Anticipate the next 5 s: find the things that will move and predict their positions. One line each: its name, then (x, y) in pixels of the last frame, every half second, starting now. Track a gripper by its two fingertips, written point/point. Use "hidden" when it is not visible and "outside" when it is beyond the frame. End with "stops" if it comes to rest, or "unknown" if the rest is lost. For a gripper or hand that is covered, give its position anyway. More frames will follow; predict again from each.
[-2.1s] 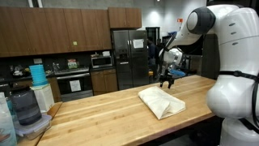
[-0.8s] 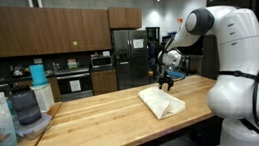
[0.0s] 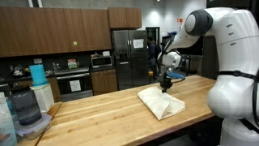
cream cloth bag: (161, 103) (160, 103) (160, 103) (159, 102) (154, 104) (146, 106) (148, 118) (150, 121) (150, 122) (147, 122) (146, 122)
gripper: (165, 93)/(163, 93) (164, 93)/(164, 93) (163, 91)/(163, 91) (160, 87)/(160, 87) (149, 89)/(149, 89) (137, 90)/(137, 90) (137, 101)/(137, 102) (140, 107)/(140, 107) (142, 107)/(137, 109) (140, 103)/(129, 106) (138, 98)/(125, 101)

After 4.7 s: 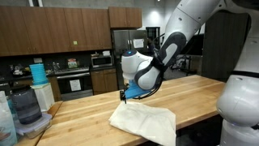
gripper: (138, 99)/(126, 103) (139, 101)/(126, 105) (144, 108)/(131, 112) (153, 110)/(141, 115) (153, 106)/(142, 111) (152, 99)/(140, 101) (147, 105)/(134, 106) (145, 103)/(132, 104) (146, 97)/(133, 98) (158, 103)/(145, 107) (164, 109)/(151, 114)

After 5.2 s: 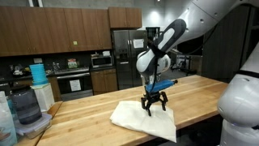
cream cloth bag: (146, 119) (146, 118) (141, 110) (139, 103) stops
gripper: (164, 111)/(151, 116) (159, 114)/(151, 117) (150, 109)/(148, 109) (147, 98)/(144, 98) (147, 92)/(139, 93) (143, 99)/(132, 98) (143, 105)/(132, 104) (157, 97)/(146, 97) (156, 94)/(145, 95) (149, 99)/(137, 99) (147, 103)/(136, 104)

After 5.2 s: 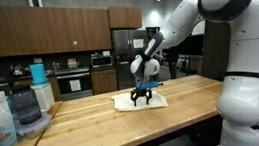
cream cloth bag: (139, 102) (139, 102) (140, 102) (140, 102) (140, 102) (140, 102) (140, 102) (141, 101) (142, 101) (144, 101) (146, 101)
gripper: (147, 104)/(136, 106) (146, 106)/(142, 107) (152, 103)/(152, 103) (155, 99)/(153, 100) (153, 96)/(147, 100) (151, 95)/(145, 102) (152, 97)/(148, 103) (154, 101)/(153, 103) (161, 99)/(161, 99) (159, 104)/(155, 106) (157, 99)/(146, 100)

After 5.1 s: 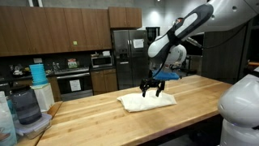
gripper: (156, 97)/(144, 97) (151, 88)/(139, 87) (151, 93)/(139, 91) (148, 95)/(137, 93) (144, 95)/(132, 94) (141, 95)/(130, 93) (136, 93)/(124, 93) (135, 91)/(123, 93) (131, 94)/(119, 96) (129, 97)/(117, 98) (130, 97)/(118, 100)

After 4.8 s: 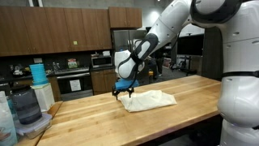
cream cloth bag: (146, 101) (146, 101) (146, 101) (146, 101) (146, 101) (147, 101) (146, 101) (138, 103) (124, 103) (122, 98) (127, 93)
gripper: (129, 97)/(117, 100) (130, 98)/(118, 100) (128, 99)/(119, 101) (128, 99)/(120, 102) (131, 98)/(120, 102) (130, 100)/(123, 102) (126, 102)/(125, 103) (117, 103)/(116, 103) (106, 94)/(105, 94) (106, 78)/(105, 78) (125, 75)/(124, 75)

